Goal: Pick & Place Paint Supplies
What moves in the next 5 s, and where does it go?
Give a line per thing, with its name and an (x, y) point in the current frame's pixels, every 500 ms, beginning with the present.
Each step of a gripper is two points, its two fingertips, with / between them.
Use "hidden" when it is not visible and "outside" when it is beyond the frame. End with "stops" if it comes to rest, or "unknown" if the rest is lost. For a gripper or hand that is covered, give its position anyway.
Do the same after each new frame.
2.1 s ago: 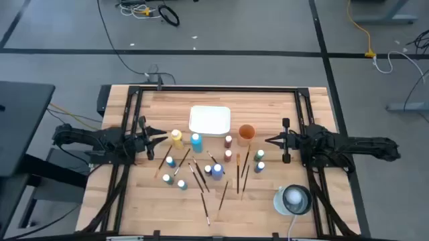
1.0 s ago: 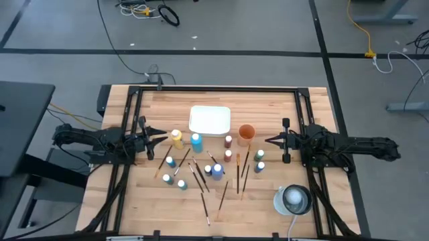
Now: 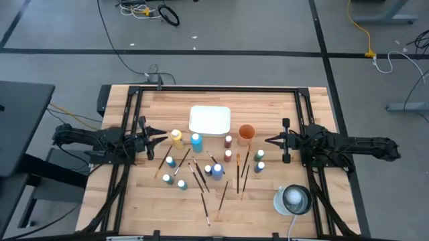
robot's right gripper: (265, 141)/(265, 140) (265, 141)/(265, 140) (265, 141)/(265, 140) (265, 138)/(265, 138) (265, 137)/(265, 137) (268, 141)/(268, 141) (271, 133)/(271, 132) (276, 125)/(276, 124) (275, 126)/(276, 120) stops

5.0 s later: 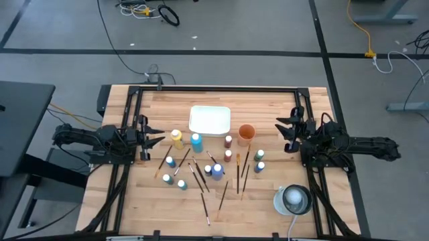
robot's right gripper: (275, 124)/(276, 118) (261, 126)/(261, 119) (237, 127)/(238, 120) (225, 128)/(225, 121) stops

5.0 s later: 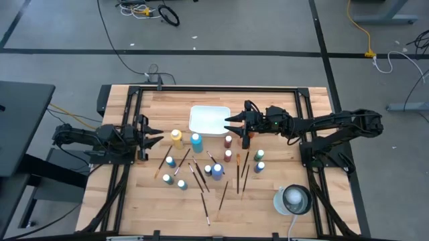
large yellow paint bottle: (177, 139) (177, 139) (177, 139) (177, 139) (178, 131) (179, 123) (182, 115) (190, 112) (194, 110) stops
robot's left gripper: (164, 132)/(164, 137) (163, 126)/(163, 135) (174, 125)/(177, 134) (177, 127)/(181, 135) (177, 127)/(181, 134) (178, 123)/(181, 128) (180, 105)/(183, 111) (196, 101)/(198, 106) (197, 102)/(200, 106) (195, 100)/(198, 104) (191, 97)/(196, 102)

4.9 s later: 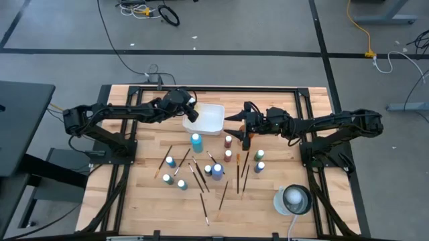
large turquoise paint bottle: (196, 143) (196, 143) (196, 143) (196, 143) (196, 143) (197, 143) (194, 135) (190, 124) (187, 117) stops
robot's left gripper: (192, 98)/(196, 102) (191, 93)/(197, 99) (195, 103)/(198, 111) (197, 129)/(196, 138) (199, 132)/(199, 142) (200, 134)/(200, 142) (199, 129)/(200, 135) (189, 112)/(191, 117) (188, 106)/(191, 111) stops

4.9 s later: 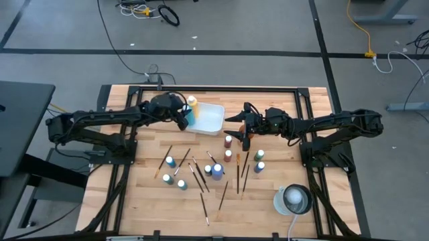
large periwinkle blue paint bottle: (217, 172) (217, 172) (217, 172) (217, 172) (217, 172) (217, 172) (217, 172) (216, 172) (211, 169) (198, 147) (197, 113)
robot's left gripper: (188, 106)/(191, 110) (187, 106)/(190, 110) (187, 106)/(190, 111) (186, 104)/(191, 111) (183, 99)/(187, 107) (177, 114)/(177, 123) (173, 119)/(173, 126) (173, 119)/(173, 126) stops
robot's right gripper: (224, 131)/(225, 120) (224, 131)/(225, 120) (224, 131)/(225, 120) (224, 133)/(224, 122) (227, 148)/(224, 137) (217, 162)/(213, 152) (216, 174)/(209, 165) (218, 174)/(212, 166) (214, 172)/(211, 167) (199, 143)/(198, 136) (196, 109)/(198, 103)

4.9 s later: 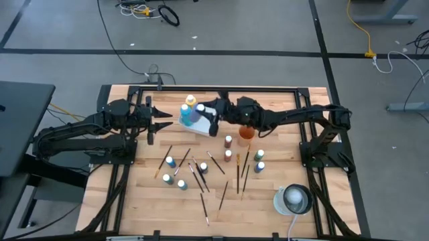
robot's right gripper: (196, 110)/(198, 104) (199, 105)/(202, 101) (198, 104)/(201, 100) (198, 106)/(201, 101) (197, 108)/(202, 101) (197, 109)/(202, 102) (198, 109)/(203, 101) (207, 135)/(209, 125) (224, 144)/(224, 134) (227, 145)/(228, 136) (226, 143)/(227, 138)

